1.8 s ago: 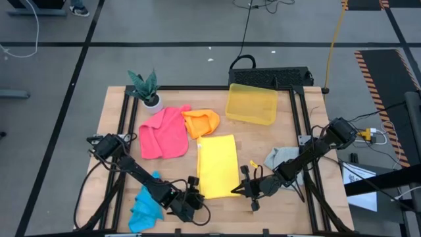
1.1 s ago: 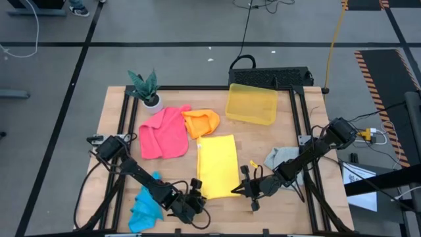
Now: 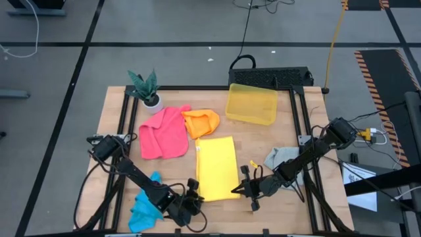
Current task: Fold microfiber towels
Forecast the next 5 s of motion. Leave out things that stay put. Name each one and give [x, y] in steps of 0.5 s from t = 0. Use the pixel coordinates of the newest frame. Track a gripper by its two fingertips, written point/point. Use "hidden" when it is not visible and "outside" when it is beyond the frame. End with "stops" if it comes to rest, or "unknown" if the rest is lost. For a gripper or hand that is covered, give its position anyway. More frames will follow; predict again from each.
yellow microfiber towel: [217, 169] [217, 169] [216, 169] [214, 169] [212, 169] [209, 170] [203, 171] [195, 171] [189, 172] [187, 172] [191, 171]
robot's left gripper: [204, 199]/[203, 201] [206, 193]/[205, 199] [204, 196]/[204, 196] [198, 196]/[198, 196] [195, 192]/[195, 192] [188, 192]/[188, 192] [177, 185]/[177, 185] [167, 180]/[166, 180] [157, 176]/[157, 178] [147, 171]/[148, 175] [163, 175]/[165, 180]
robot's right gripper: [231, 191]/[231, 191] [231, 191]/[231, 191] [231, 191]/[231, 191] [232, 191]/[232, 191] [231, 190]/[231, 190] [231, 190]/[231, 190] [231, 189]/[231, 189] [223, 192]/[221, 186] [212, 187]/[212, 180] [204, 184]/[203, 178] [204, 169]/[205, 166]

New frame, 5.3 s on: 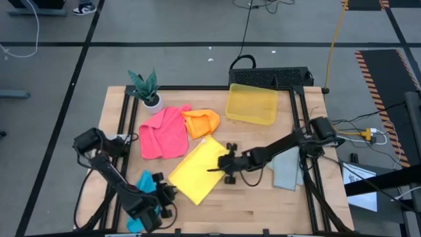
yellow microfiber towel: [199, 169] [205, 169] [211, 167] [217, 164] [224, 161] [225, 160] [225, 160] [225, 160] [221, 164] [219, 167] [218, 169]
robot's left gripper: [177, 186]/[178, 190] [167, 164]/[169, 168] [177, 179]/[178, 183] [193, 187]/[194, 192] [199, 184]/[200, 189] [204, 186]/[205, 191] [206, 184]/[206, 188] [207, 184]/[207, 189] [208, 185]/[209, 190] [205, 193]/[205, 197] [204, 189]/[205, 194]
robot's right gripper: [220, 163]/[220, 162] [222, 171]/[222, 170] [229, 160]/[230, 159] [228, 174]/[228, 174] [230, 177]/[230, 177] [222, 199]/[222, 199] [212, 199]/[211, 195] [212, 188]/[212, 186] [205, 189]/[205, 189] [207, 192]/[207, 192] [203, 187]/[203, 187]

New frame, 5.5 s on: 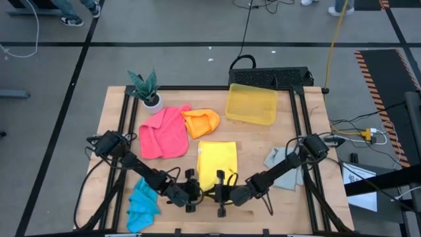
yellow microfiber towel: [217, 171] [217, 172] [215, 173] [212, 174] [211, 175] [217, 173] [227, 172] [227, 172] [226, 172] [223, 172] [221, 172]
robot's left gripper: [205, 189]/[205, 194] [196, 195]/[195, 200] [195, 191]/[195, 196] [190, 193]/[190, 197] [185, 190]/[185, 195] [193, 190]/[193, 195] [201, 193]/[201, 198] [215, 207]/[213, 210] [215, 201]/[213, 205] [218, 198]/[218, 198] [210, 191]/[210, 192]
robot's right gripper: [202, 193]/[202, 193] [201, 191]/[201, 191] [197, 197]/[197, 197] [196, 201]/[195, 196] [201, 198]/[201, 191] [221, 183]/[221, 180] [223, 186]/[224, 183] [234, 180]/[234, 177] [239, 180]/[239, 177] stops

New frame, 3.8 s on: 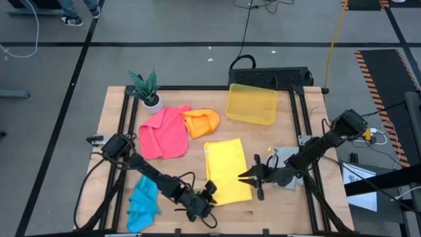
yellow microfiber towel: [227, 172] [224, 172] [222, 172] [219, 172] [217, 172] [217, 172] [216, 172] [216, 178] [214, 182] [214, 181] [213, 177]
robot's left gripper: [217, 203]/[214, 207] [216, 200]/[215, 202] [216, 194]/[216, 195] [201, 189]/[201, 189] [194, 189]/[193, 190] [190, 189]/[188, 195] [195, 190]/[194, 194] [197, 209]/[197, 209] [207, 201]/[207, 203] [209, 172]/[209, 173] [206, 155]/[206, 157]
robot's right gripper: [238, 180]/[238, 177] [239, 180]/[238, 177] [239, 180]/[239, 177] [239, 179]/[239, 177] [237, 177]/[237, 175] [236, 178]/[236, 175] [226, 174]/[226, 172] [231, 165]/[232, 162] [227, 182]/[227, 179] [224, 200]/[223, 197] [230, 206]/[229, 203]

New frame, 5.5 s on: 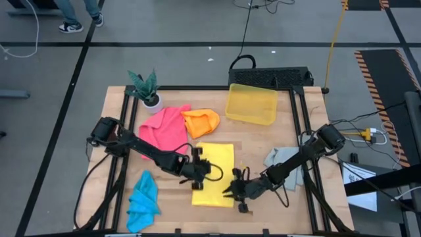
yellow microfiber towel: [213, 174] [208, 180] [207, 181] [207, 181] [207, 181] [209, 176] [215, 166] [222, 162] [222, 162] [222, 162] [224, 177]
robot's left gripper: [208, 167]/[209, 169] [199, 189]/[199, 190] [203, 170]/[203, 172] [217, 146]/[217, 147] [199, 165]/[199, 166] [193, 158]/[193, 160] [203, 153]/[204, 154] [204, 167]/[204, 168] [203, 174]/[203, 176] stops
robot's right gripper: [223, 195]/[223, 192] [226, 189]/[226, 186] [222, 201]/[221, 197] [222, 189]/[221, 185] [213, 173]/[214, 169] [217, 148]/[217, 147] [239, 137]/[239, 137] [224, 179]/[224, 179] [219, 195]/[218, 189] [219, 188]/[219, 187] [223, 204]/[223, 204]

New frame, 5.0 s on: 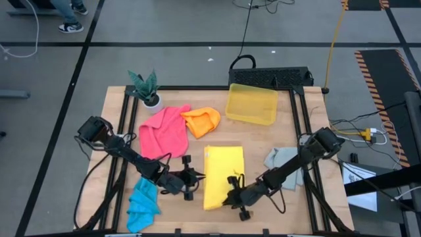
yellow microfiber towel: [224, 177] [225, 189] [224, 188] [222, 182] [222, 176] [222, 174] [222, 173] [221, 172] [220, 172] [218, 171] [217, 170]
robot's left gripper: [206, 175]/[206, 176] [206, 169]/[207, 170] [205, 175]/[205, 176] [204, 171]/[204, 173] [195, 169]/[196, 170] [196, 166]/[196, 167] [200, 170]/[200, 172] [208, 174]/[208, 176] [207, 176]/[207, 177] [207, 177]/[207, 178] [201, 160]/[201, 161]
robot's right gripper: [223, 204]/[223, 204] [226, 217]/[226, 217] [223, 209]/[223, 209] [218, 177]/[218, 177] [219, 164]/[219, 164] [219, 161]/[219, 161] [217, 159]/[217, 159] [218, 159]/[218, 159] [222, 149]/[223, 144] [233, 157]/[233, 156] [235, 153]/[235, 153]

